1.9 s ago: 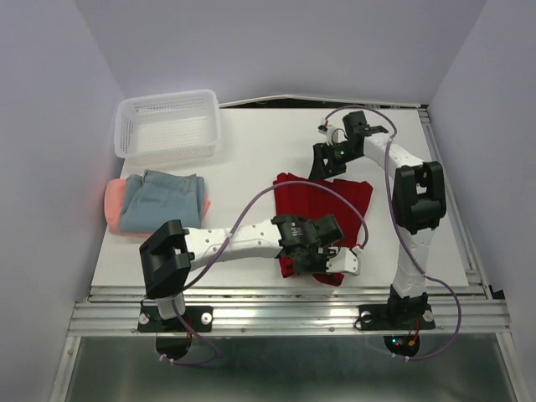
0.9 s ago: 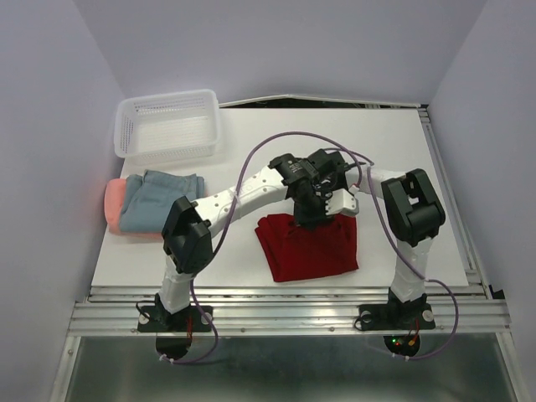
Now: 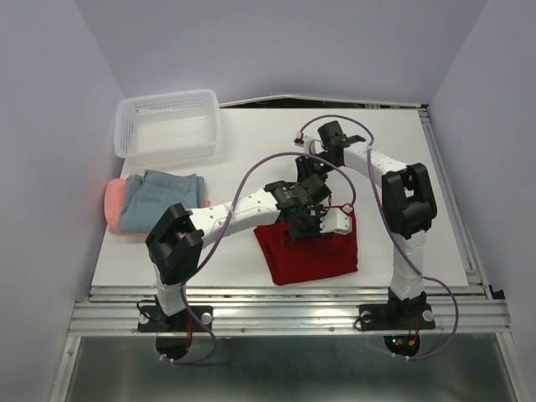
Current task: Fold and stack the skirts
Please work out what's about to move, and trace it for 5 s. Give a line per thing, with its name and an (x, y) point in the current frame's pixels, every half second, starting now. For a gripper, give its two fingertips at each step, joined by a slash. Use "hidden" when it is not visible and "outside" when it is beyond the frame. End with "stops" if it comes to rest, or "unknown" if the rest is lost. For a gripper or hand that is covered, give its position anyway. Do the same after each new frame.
red skirt: (309, 245) (305, 236) (303, 233) (303, 233) (303, 233) (303, 233) (304, 226) (309, 215) (312, 210) stops
robot's left gripper: (306, 236)/(306, 236) (305, 215)/(305, 215) (297, 212)/(297, 212) (299, 215)/(299, 216) (300, 181)/(304, 198) (290, 186)/(296, 195) (281, 223)/(285, 225) (267, 171)/(286, 183) (203, 156)/(226, 156) (197, 172)/(220, 169) (201, 192)/(223, 186)
robot's right gripper: (295, 193)/(300, 191) (300, 217)/(302, 217) (300, 218)/(301, 218) (306, 190)/(309, 190) (334, 155)/(339, 155) (326, 182)/(330, 182) (318, 223)/(322, 224) (321, 184)/(333, 184) (270, 182)/(289, 172) (262, 203)/(281, 192) (264, 204)/(275, 197)

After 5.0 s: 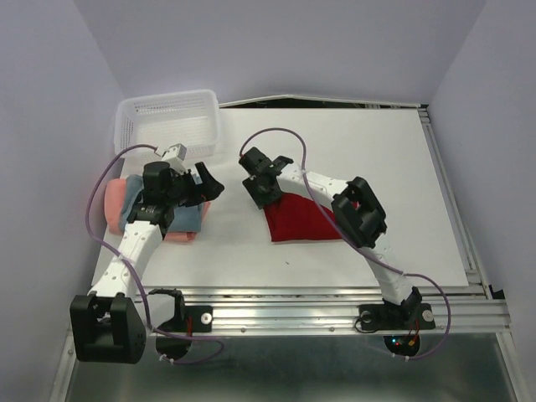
red skirt: (310, 210) (301, 208) (298, 205) (298, 200) (299, 200) (301, 198) (301, 197) (296, 194) (272, 184) (232, 184) (206, 179)
robot's left gripper: (201, 192)/(223, 186) (236, 208)/(253, 205) (250, 215)/(268, 210) (263, 213)/(280, 207) (270, 209)/(284, 203) (273, 204)/(289, 197) (276, 201)/(289, 195) (278, 198)/(280, 198) (248, 179)/(251, 179) (215, 178)/(218, 179) (196, 170)/(198, 171)
robot's right gripper: (264, 204)/(275, 197) (263, 200)/(263, 200) (260, 192)/(260, 192) (259, 186)/(259, 186) (260, 188)/(260, 188) (263, 185)/(263, 184) (265, 183)/(265, 183) (263, 176)/(279, 176) (298, 146)/(322, 149) (301, 153)/(325, 154) (302, 157)/(326, 157)

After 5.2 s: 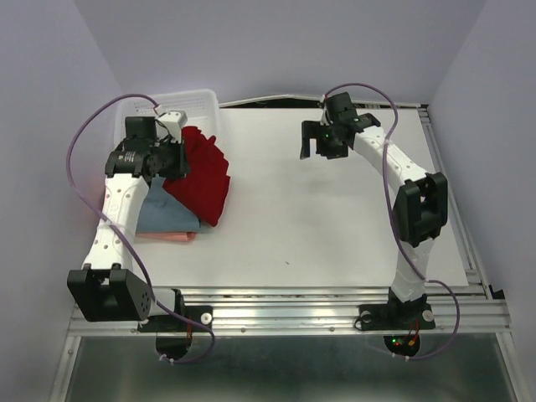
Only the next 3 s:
red skirt: (198, 177) (179, 181) (170, 194) (163, 197) (157, 199) stops
robot's left gripper: (187, 169)/(189, 169) (160, 171)/(162, 171) (142, 199)/(145, 199) (127, 204)/(135, 203) (88, 193)/(118, 192) (95, 141)/(129, 147) (218, 122)/(242, 137)
robot's right gripper: (302, 157)/(326, 157) (302, 159)/(327, 159) (303, 161)/(327, 160) (303, 164)/(327, 163) (303, 166)/(327, 164) (311, 165)/(334, 161) (337, 163)/(361, 160)

